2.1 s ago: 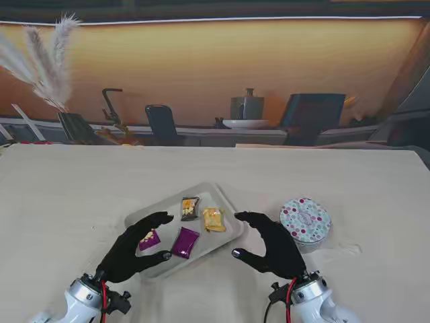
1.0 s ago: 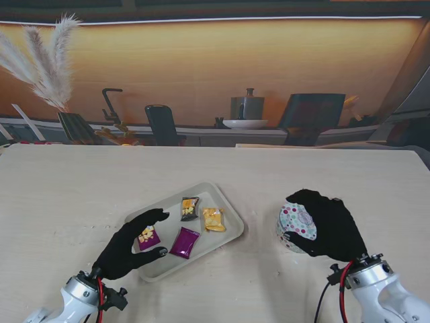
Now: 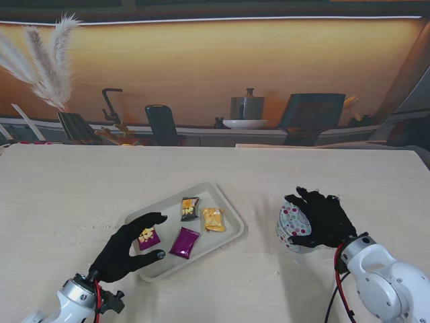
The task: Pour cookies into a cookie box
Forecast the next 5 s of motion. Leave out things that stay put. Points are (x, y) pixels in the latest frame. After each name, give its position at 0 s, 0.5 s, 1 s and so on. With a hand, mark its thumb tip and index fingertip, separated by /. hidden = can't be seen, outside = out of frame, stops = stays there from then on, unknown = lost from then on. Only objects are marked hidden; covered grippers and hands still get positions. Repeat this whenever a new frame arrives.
round polka-dot tin lid: (304, 220) (304, 220) (304, 220) (304, 220) (304, 220) (305, 220) (308, 219) (315, 218) (336, 223) (363, 238) (363, 248)
right black-gloved robot hand: (290, 240)/(286, 197) (286, 239)/(282, 196) (286, 241)/(282, 199) (287, 243)/(282, 200) (288, 244)/(284, 201) (289, 243)/(287, 201) (292, 240)/(291, 199) (296, 238)/(298, 197) (315, 242)/(322, 201) (340, 254)/(354, 217) (339, 262)/(355, 234)

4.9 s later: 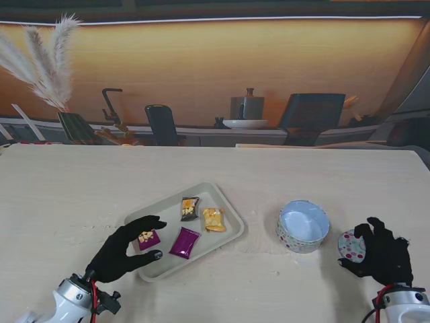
left black-gloved robot hand: (161, 254)/(166, 224) (161, 254)/(166, 224) (161, 254)/(166, 224) (161, 254)/(166, 224) (161, 253)/(166, 224) (160, 253)/(164, 223) (157, 252)/(161, 223) (148, 235)/(149, 209) (138, 219)/(136, 197) (138, 223)/(131, 206) (139, 227)/(132, 208)
right black-gloved robot hand: (339, 262)/(355, 233) (335, 260)/(351, 236) (333, 258)/(349, 238) (333, 256)/(348, 240) (336, 252)/(347, 240) (325, 246)/(334, 235) (291, 240)/(299, 221) (266, 237)/(272, 215) (262, 237)/(268, 216) stops

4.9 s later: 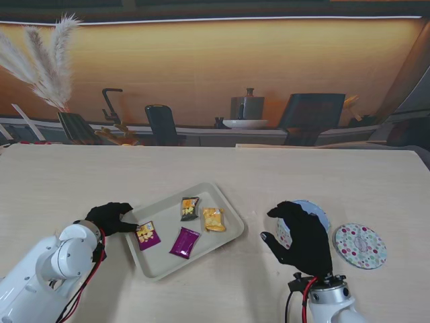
grey rectangular tray: (183, 230) (183, 230) (183, 230) (184, 230) (187, 230) (187, 231) (190, 233) (191, 239) (190, 240) (190, 236) (191, 231)
black and orange cookie packet: (190, 209) (190, 209) (190, 209) (192, 208) (195, 207) (194, 209) (197, 212) (198, 217) (199, 216) (205, 216) (213, 217)
yellow cookie packet: (214, 219) (214, 219) (214, 219) (216, 219) (220, 220) (219, 221) (223, 222) (224, 230) (224, 233) (227, 237) (230, 240)
plain purple cookie packet: (185, 243) (185, 243) (185, 243) (187, 243) (191, 244) (190, 244) (194, 246) (193, 252) (191, 254) (190, 251) (196, 248)
purple and yellow cookie packet: (146, 236) (146, 236) (147, 236) (148, 235) (152, 236) (152, 239) (156, 243) (154, 246) (152, 245) (157, 244) (171, 254)
left black-gloved robot hand: (139, 228)/(132, 209) (137, 223)/(134, 208) (136, 220)/(136, 207) (137, 218)/(138, 206) (140, 216)/(140, 205) (138, 219)/(141, 205) (140, 224)/(146, 208) (142, 226)/(147, 210) (142, 224)/(145, 207) (144, 215)/(144, 198) (146, 206)/(144, 190)
right black-gloved robot hand: (262, 235)/(268, 214) (262, 235)/(267, 214) (261, 235)/(267, 214) (262, 233)/(267, 214) (263, 232)/(268, 213) (263, 232)/(269, 213) (264, 231)/(269, 213) (265, 232)/(270, 213) (265, 232)/(271, 213) (267, 232)/(273, 213) (271, 233)/(276, 214)

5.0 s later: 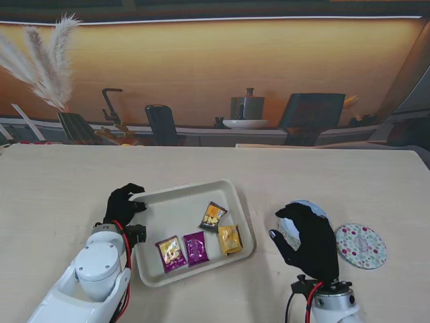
grey rectangular tray: (191, 231) (189, 225) (204, 213) (223, 199) (241, 190) (246, 186) (252, 184) (257, 184) (261, 182) (264, 182) (268, 183)
black and orange cookie packet: (213, 217) (211, 209) (226, 197) (246, 183) (264, 176) (268, 172) (273, 170) (278, 170) (282, 169) (285, 169) (290, 171)
yellow cookie packet: (230, 240) (228, 231) (244, 219) (263, 207) (279, 200) (281, 195) (285, 193) (288, 193) (292, 192) (295, 192) (298, 194)
plain purple cookie packet: (196, 248) (198, 240) (213, 229) (232, 216) (249, 207) (253, 202) (257, 200) (261, 200) (265, 198) (268, 198) (271, 200)
purple and yellow cookie packet: (171, 254) (179, 246) (194, 235) (213, 222) (231, 213) (236, 207) (242, 204) (246, 203) (249, 202) (252, 202) (254, 202)
left black-gloved robot hand: (146, 206)/(144, 190) (142, 201)/(138, 184) (156, 189)/(151, 172) (174, 174)/(169, 156) (194, 164)/(190, 146) (203, 159)/(200, 142) (211, 156)/(208, 139) (219, 156)/(216, 138) (223, 155)/(220, 136) (226, 155)/(224, 136) (230, 155)/(229, 137)
right black-gloved robot hand: (271, 233)/(276, 214) (271, 233)/(277, 214) (278, 234)/(285, 215) (287, 236)/(293, 216) (296, 238)/(304, 218) stops

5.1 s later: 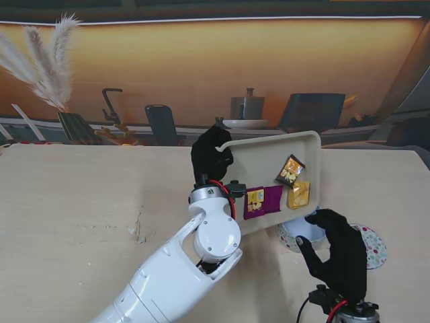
grey rectangular tray: (269, 183) (271, 184) (270, 183) (270, 182) (276, 180) (277, 182) (278, 181) (281, 181) (283, 180) (283, 180) (264, 170)
black and orange cookie packet: (290, 171) (302, 201) (304, 199) (304, 197) (309, 193) (306, 196) (304, 196) (306, 196) (305, 199) (308, 211) (302, 209)
yellow cookie packet: (299, 194) (311, 231) (308, 229) (303, 228) stops
plain purple cookie packet: (271, 200) (280, 203) (295, 221) (303, 230) stops
purple and yellow cookie packet: (255, 203) (265, 207) (279, 217) (289, 215) (298, 212) (298, 224) (298, 227) stops
left black-gloved robot hand: (231, 155)/(230, 137) (235, 158)/(234, 138) (235, 158)/(233, 138) (237, 159)/(234, 139) (240, 159)/(237, 138) (242, 161)/(240, 140) (243, 161)/(243, 140) (247, 161)/(248, 140) (250, 163)/(253, 142) (250, 163)/(253, 142) (231, 149)/(234, 128)

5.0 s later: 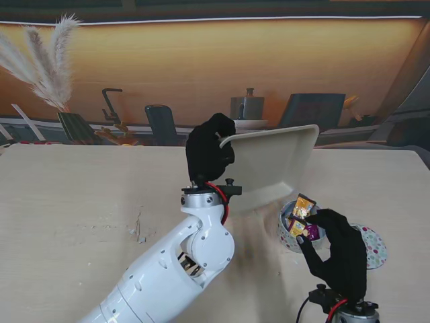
grey rectangular tray: (264, 170) (220, 175) (192, 193) (188, 205) (188, 212) (186, 215) stops
left black-gloved robot hand: (231, 149)/(234, 128) (186, 147)/(187, 127) (157, 167)/(156, 150) (147, 182)/(145, 167) (145, 194)/(146, 182) (145, 199)/(146, 188) (147, 197)/(146, 186) (148, 199)/(145, 185) (152, 223)/(153, 201) (157, 245)/(161, 217) (161, 258)/(165, 231)
right black-gloved robot hand: (298, 238)/(306, 219) (294, 238)/(300, 219) (287, 234)/(293, 216) (281, 231)/(287, 215) (278, 231)/(284, 215) (277, 231)/(282, 215) (276, 231)/(282, 215) (281, 232)/(288, 214) (310, 234)/(317, 209) (338, 237)/(347, 203) (350, 260)/(356, 217)

